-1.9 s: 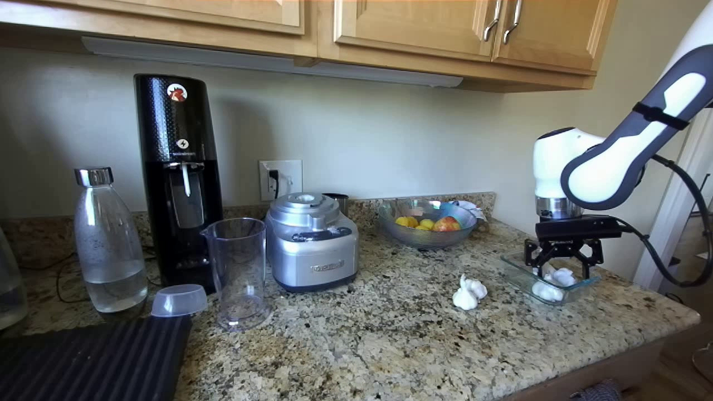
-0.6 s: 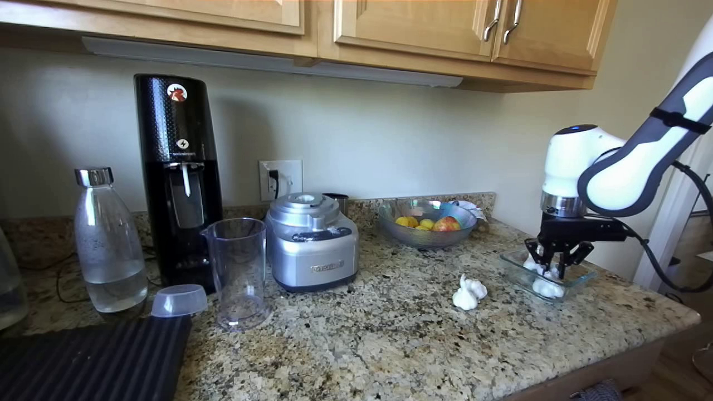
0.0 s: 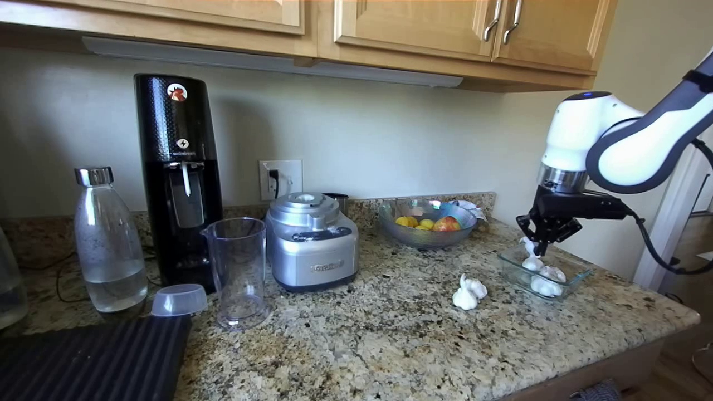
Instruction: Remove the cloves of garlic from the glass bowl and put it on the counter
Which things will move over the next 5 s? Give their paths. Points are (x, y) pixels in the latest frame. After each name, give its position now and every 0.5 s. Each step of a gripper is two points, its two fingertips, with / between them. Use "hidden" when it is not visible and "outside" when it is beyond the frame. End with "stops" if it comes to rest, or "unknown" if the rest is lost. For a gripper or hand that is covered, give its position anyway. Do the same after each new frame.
small garlic bulb: (553, 275) (552, 275) (551, 275) (551, 275) (551, 275) (551, 275) (551, 275) (551, 275) (550, 275) (548, 269) (538, 245)
papery garlic bulb: (528, 246) (523, 263) (520, 273) stops
gripper: (539, 253)/(537, 253) (539, 248)/(530, 247) (561, 259)/(532, 258) (577, 267)/(536, 265) (580, 270)/(539, 268) (576, 273)/(537, 269) (572, 275)/(535, 272) (568, 280)/(537, 278) (560, 282)/(537, 280) (555, 276)/(537, 274) (545, 250)/(527, 248)

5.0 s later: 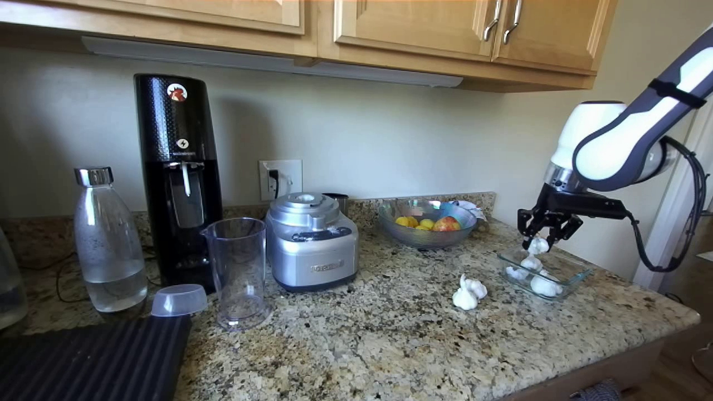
small garlic bulb: (538, 245) (521, 235) (487, 242) (458, 258) (445, 276) (443, 284) stops
gripper: (545, 250)/(527, 248) (531, 232)/(513, 231) (495, 237)/(478, 237) (461, 264)/(444, 265) (452, 272)/(433, 273) (471, 256)/(440, 257) (503, 241)/(470, 241) (542, 243)/(506, 244) (565, 258)/(528, 259) (561, 267)/(523, 266) (552, 267)/(517, 266)

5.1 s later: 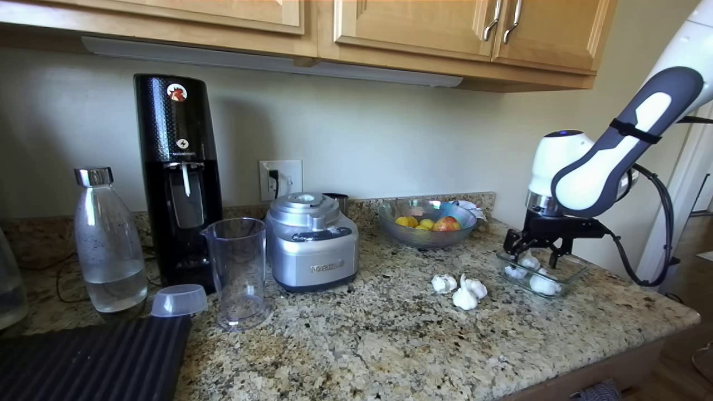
gripper: (550, 267)/(515, 266) (541, 266)/(518, 267) (534, 267)/(525, 268) (531, 267)/(529, 268) (537, 274)/(533, 274) (535, 253)/(523, 253) (544, 245)/(521, 246) (548, 256)/(517, 259) (540, 260)/(509, 264) (538, 261)/(508, 265) (535, 265)/(509, 269)

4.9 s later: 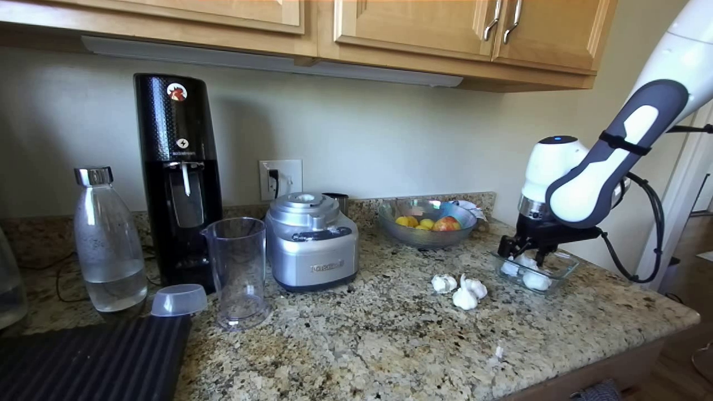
garlic bulb with stem: (525, 261) (526, 262) (528, 261) (534, 255) (532, 243) (511, 234) (489, 238) (467, 268) (457, 285) (457, 293) (457, 295)
papery garlic bulb: (511, 267) (515, 266) (516, 266) (520, 259) (516, 248) (494, 239) (472, 242) (453, 278) (447, 303) stops
gripper: (537, 265)/(509, 269) (528, 265)/(512, 268) (529, 264)/(514, 267) (537, 257)/(522, 260) (536, 243)/(520, 247) (516, 224)/(500, 227) (490, 238)/(473, 241) (462, 272)/(448, 276) (454, 280)/(438, 286) (458, 268)/(433, 277) (488, 245)/(460, 252)

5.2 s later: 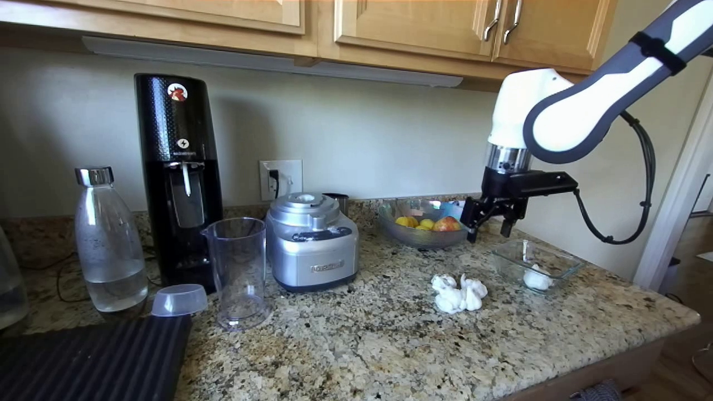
gripper: (502, 236)/(471, 241) (540, 233)/(503, 236) (563, 239)/(528, 246) (572, 248)/(542, 260) (569, 254)/(542, 265) (562, 262)/(539, 273) (555, 263)/(534, 275) (548, 264)/(530, 276) (550, 259)/(533, 272) (555, 263)/(537, 275) (555, 266)/(534, 275)

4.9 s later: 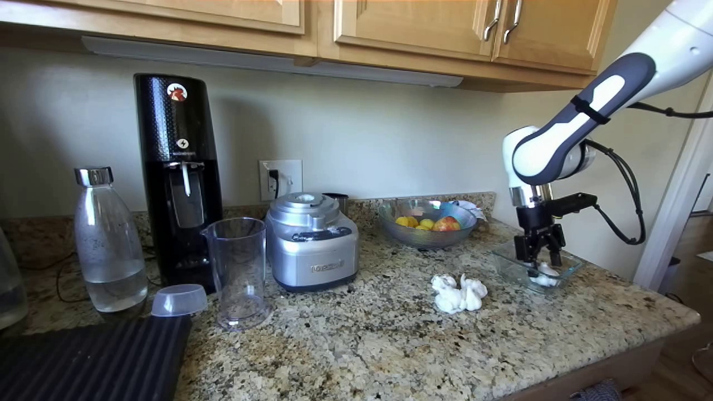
large white garlic bulb: (545, 276) (546, 276) (547, 276) (547, 276) (545, 269) (536, 243) (512, 239) (476, 259) (455, 277) (457, 283) (455, 284)
gripper: (557, 267)/(536, 276) (556, 268)/(537, 275) (557, 274)/(539, 280) (554, 278)/(539, 283) (551, 275)/(537, 280) (545, 245)/(531, 248) (515, 228)/(498, 232) (477, 255)/(460, 260) (460, 275)/(445, 282) (479, 258)/(454, 268) (502, 240)/(473, 247)

